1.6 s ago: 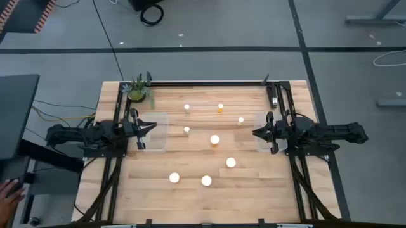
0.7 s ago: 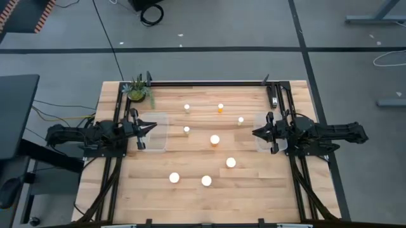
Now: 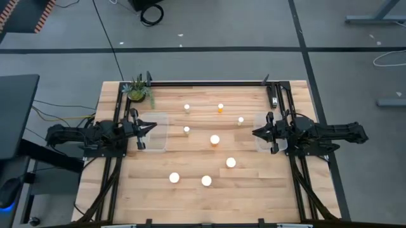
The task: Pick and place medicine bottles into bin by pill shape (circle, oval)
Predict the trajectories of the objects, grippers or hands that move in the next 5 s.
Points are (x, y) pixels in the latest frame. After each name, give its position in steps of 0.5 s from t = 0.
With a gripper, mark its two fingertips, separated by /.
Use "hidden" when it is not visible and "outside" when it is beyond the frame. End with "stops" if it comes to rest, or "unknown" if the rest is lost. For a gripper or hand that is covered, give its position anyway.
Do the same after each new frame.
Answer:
robot's left gripper: (157, 124)/(157, 124) (157, 123)/(157, 124) (155, 121)/(156, 122) (155, 120)/(155, 120) (160, 119)/(160, 119) (165, 120)/(165, 121) (169, 120)/(169, 121) (173, 118)/(173, 120) (178, 117)/(180, 119) (184, 115)/(186, 119) (188, 116)/(191, 122)

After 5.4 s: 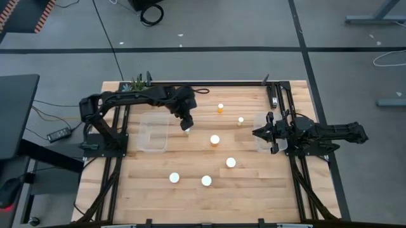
robot's left gripper: (190, 116)/(192, 123) (189, 120)/(192, 127) (190, 124)/(192, 131) (188, 125)/(189, 133) (189, 127)/(188, 134) (188, 128)/(188, 133) (188, 128)/(187, 133) (183, 126)/(183, 130) (177, 122)/(177, 127) (169, 120)/(170, 124) (167, 119)/(168, 123)

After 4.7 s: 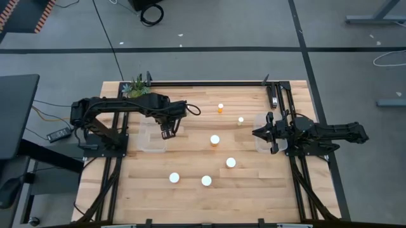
robot's left gripper: (168, 119)/(169, 124) (163, 121)/(164, 126) (152, 122)/(154, 126) (150, 121)/(152, 125) (149, 120)/(152, 123) (148, 119)/(152, 124) (150, 114)/(154, 120) (160, 108)/(165, 113) (170, 108)/(174, 113) (178, 108)/(182, 114) (185, 105)/(189, 112)

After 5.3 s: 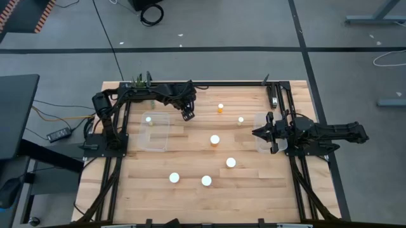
robot's left gripper: (186, 104)/(190, 111) (187, 106)/(189, 109) (183, 105)/(185, 108) (174, 112)/(176, 116) (161, 120)/(163, 124) (157, 121)/(160, 125) (158, 120)/(161, 123) (159, 119)/(162, 123) (159, 114)/(164, 120) (164, 115)/(169, 120) (172, 110)/(176, 116)

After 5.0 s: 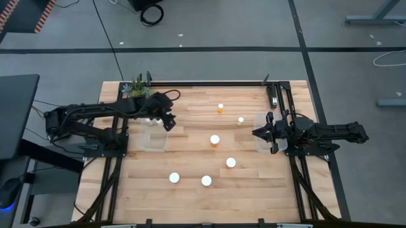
robot's left gripper: (172, 110)/(176, 116) (188, 107)/(191, 113) (202, 106)/(204, 112) (209, 103)/(211, 111) (216, 102)/(218, 110) (221, 100)/(223, 108) (221, 101)/(223, 109) (222, 103)/(223, 111) stops

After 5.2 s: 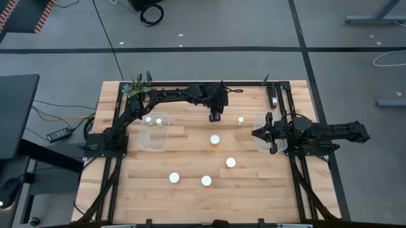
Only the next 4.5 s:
small orange white-capped bottle: hidden hidden hidden hidden hidden hidden hidden (187, 136) (177, 135) hidden
robot's left gripper: (220, 105)/(221, 109) (220, 104)/(220, 108) (219, 101)/(220, 105) (215, 101)/(216, 105) (208, 107)/(208, 111) (202, 111)/(202, 115) (195, 122)/(196, 126) (189, 129)/(189, 133) (179, 127)/(180, 132) (165, 127)/(166, 131)

